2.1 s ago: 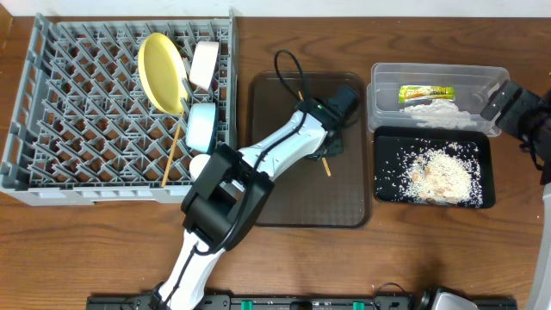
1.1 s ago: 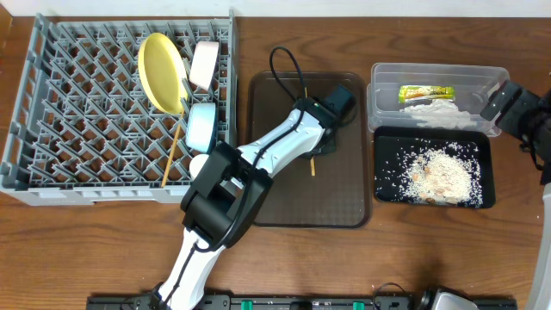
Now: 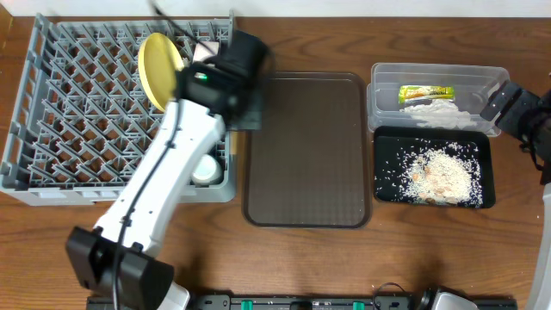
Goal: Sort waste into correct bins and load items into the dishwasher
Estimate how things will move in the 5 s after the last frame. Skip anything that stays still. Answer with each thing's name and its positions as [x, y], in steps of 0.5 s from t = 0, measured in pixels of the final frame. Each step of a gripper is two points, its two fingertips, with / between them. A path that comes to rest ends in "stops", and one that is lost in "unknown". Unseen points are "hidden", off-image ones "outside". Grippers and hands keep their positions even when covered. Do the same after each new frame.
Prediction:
wooden chopstick: [232, 109] [205, 118] [178, 127] [174, 145] stops
robot's left gripper: [238, 112]/[239, 113] [170, 123]/[172, 123] [165, 136]/[167, 136] [150, 132]/[167, 135] [153, 130]/[171, 132] [105, 125]/[160, 122] [81, 153]/[143, 148] [84, 157]/[145, 151] [80, 158]/[134, 143] [103, 179]/[149, 164] [120, 184]/[162, 172]

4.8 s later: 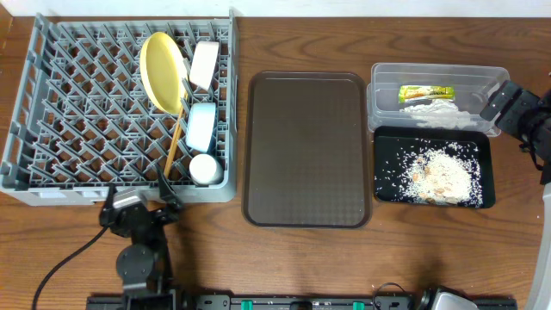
robot's right gripper: [493, 97]/[540, 124] [493, 97]/[540, 124] [493, 97]/[540, 124] [493, 97]/[540, 124] [444, 86]/[495, 99] [407, 158]/[451, 166] [407, 175]/[450, 182] [399, 177]/[445, 175] stops

